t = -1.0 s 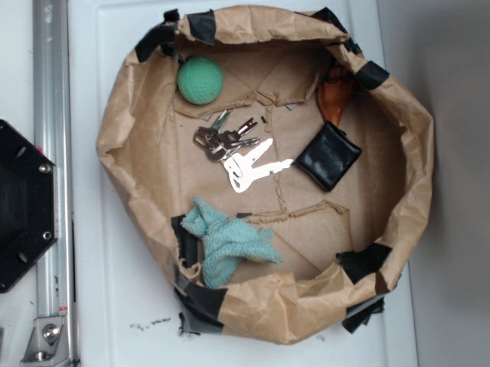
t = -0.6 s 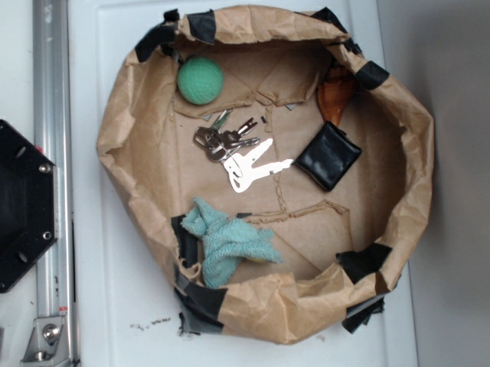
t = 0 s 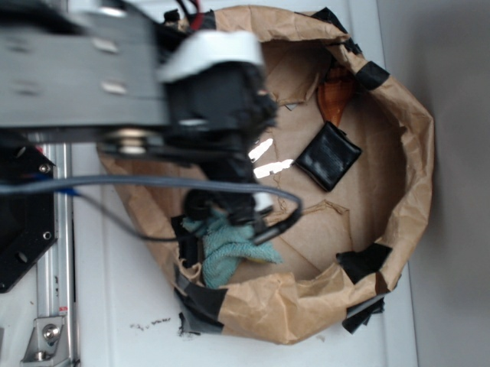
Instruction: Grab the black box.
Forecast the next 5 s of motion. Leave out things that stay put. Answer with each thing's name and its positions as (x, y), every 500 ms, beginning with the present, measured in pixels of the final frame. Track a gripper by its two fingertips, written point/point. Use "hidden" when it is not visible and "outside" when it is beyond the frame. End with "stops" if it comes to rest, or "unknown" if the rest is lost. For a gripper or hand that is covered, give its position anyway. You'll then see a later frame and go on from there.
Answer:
robot gripper: (230, 183)/(239, 107) (277, 180)/(288, 115) (325, 177)/(337, 124) (321, 178)/(334, 127) (320, 182)/(329, 131) (267, 211)/(283, 133) (239, 241)/(253, 138) (240, 199)/(249, 112) (268, 180)/(280, 109) (305, 167)/(318, 110) (330, 174)/(340, 133)

